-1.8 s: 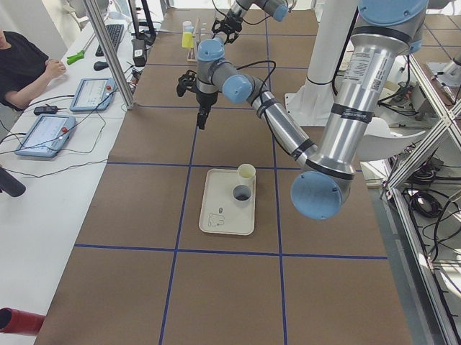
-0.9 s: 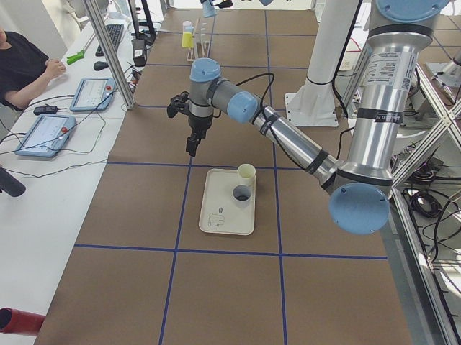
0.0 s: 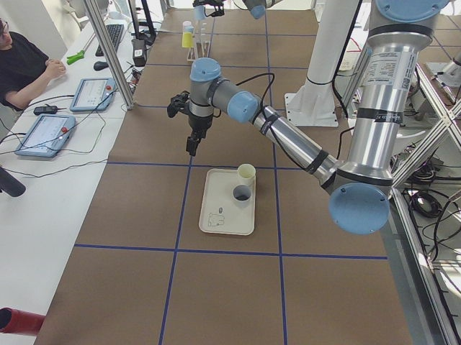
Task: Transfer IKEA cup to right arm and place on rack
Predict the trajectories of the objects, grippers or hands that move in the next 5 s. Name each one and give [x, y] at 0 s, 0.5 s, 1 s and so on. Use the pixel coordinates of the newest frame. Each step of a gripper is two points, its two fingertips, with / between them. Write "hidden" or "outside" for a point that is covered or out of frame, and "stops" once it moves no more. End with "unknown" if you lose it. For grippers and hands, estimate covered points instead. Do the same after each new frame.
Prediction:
light blue cup: [199, 13] [200, 14] [200, 16] [201, 18] [202, 20] [202, 22] [203, 24] [204, 26] [204, 28] [205, 31] [205, 34]
robot's right gripper: [200, 3]/[193, 4] [200, 4]/[193, 4] [202, 6]/[195, 6] [204, 10]/[197, 10] [204, 11]/[197, 12] [204, 13]/[197, 14] [205, 16]/[198, 17] [205, 17]/[198, 19] [205, 17]/[198, 19] [207, 17]/[197, 19] [204, 18]/[194, 17]

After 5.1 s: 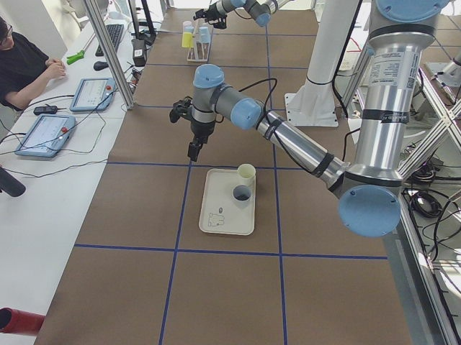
robot's left gripper: [195, 161]/[204, 145] [204, 177]/[213, 160] [214, 191]/[221, 171] [223, 207]/[228, 187] [231, 210]/[235, 191] [235, 209]/[238, 198] [237, 205]/[239, 199] [239, 202]/[239, 200] [238, 201]/[238, 201] [223, 186]/[223, 186] [207, 130]/[207, 130]
robot's right gripper: [205, 21]/[194, 18] [214, 37]/[201, 29] [219, 48]/[208, 40] [222, 53]/[211, 45] [223, 54]/[212, 46] [223, 55]/[212, 47] [223, 55]/[212, 48] [224, 56]/[212, 48] [225, 59]/[214, 52] [223, 69]/[211, 63] [231, 76]/[217, 72]

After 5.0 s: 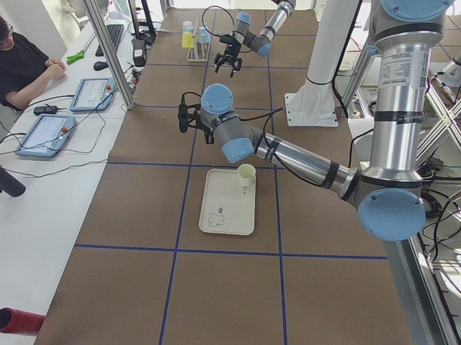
robot's left gripper: [207, 134]/[207, 134] [219, 96]/[219, 96] [230, 81]/[230, 81] [233, 74]/[233, 74] [233, 77]/[233, 77] [234, 80]/[234, 80] [235, 81]/[235, 80] [235, 81]/[235, 80] [231, 87]/[229, 72] [221, 96]/[220, 78] [210, 113]/[212, 96]
robot's right gripper: [230, 76]/[216, 72] [236, 80]/[221, 76] [240, 79]/[224, 76] [242, 79]/[226, 76] [243, 79]/[227, 76] [243, 79]/[227, 76] [241, 79]/[227, 77] [240, 80]/[228, 77] [238, 80]/[226, 77] [227, 76]/[216, 72] [223, 62]/[213, 56]

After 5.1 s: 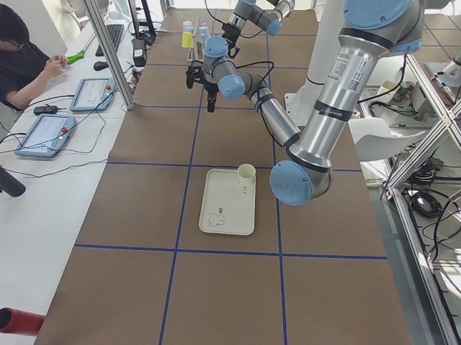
grey cup: hidden hidden hidden [201, 22] [199, 27] [199, 29] [198, 31] [198, 32] [199, 34] [200, 36] [200, 38]
robot's left gripper: [208, 119]/[211, 103] [193, 149]/[202, 133] [189, 157]/[199, 141] stops
robot's right gripper: [222, 58]/[212, 52] [212, 36]/[202, 31] [204, 15]/[195, 15] [205, 12]/[197, 14] [202, 19]/[194, 20] [202, 18]/[194, 19] [202, 21]/[194, 22] [201, 24]/[193, 25] stops

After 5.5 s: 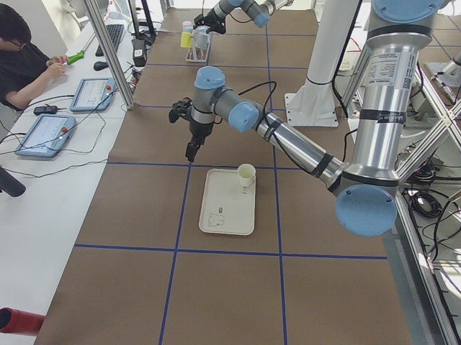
cream cup: [246, 175] [246, 175] [246, 175] [246, 175] [246, 175] [244, 173] [241, 170] [232, 152] [217, 119] hidden hidden
robot's left gripper: [192, 163]/[202, 147] [209, 175]/[216, 157] [224, 177]/[228, 159] [233, 183]/[237, 165] [240, 187]/[243, 171] [243, 183]/[244, 175] [242, 177]/[242, 177] [229, 162]/[229, 161] [219, 118]/[219, 118] [227, 86]/[226, 86] [232, 75]/[232, 75]
robot's right gripper: [207, 35]/[195, 29] [216, 51]/[203, 41] [223, 62]/[212, 52] [225, 65]/[214, 55] [226, 65]/[215, 56] [226, 66]/[215, 56] [228, 68]/[216, 59] [230, 76]/[217, 68] [238, 79]/[224, 73] [242, 81]/[227, 76] [244, 80]/[228, 75]

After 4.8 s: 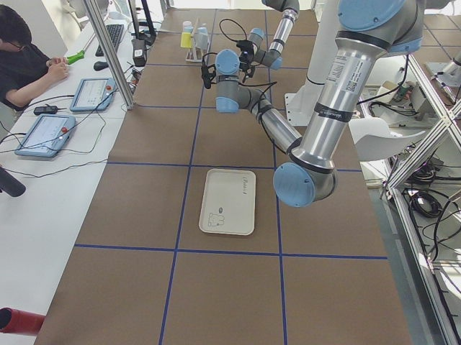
robot's left gripper: [231, 77]/[231, 76] [234, 76]/[234, 76] [236, 80]/[236, 80] [237, 81]/[237, 81] [238, 81]/[237, 80] [234, 86]/[230, 72] [224, 94]/[222, 76] [215, 109]/[217, 92] [200, 145]/[208, 129] [187, 172]/[199, 157] [184, 187]/[197, 171]
robot's right gripper: [243, 80]/[228, 76] [244, 79]/[228, 75] [244, 79]/[229, 75] [244, 79]/[229, 75] [242, 80]/[231, 77] [240, 81]/[229, 77] [228, 72]/[218, 67] [222, 52]/[211, 47] [213, 22]/[204, 20] outside outside

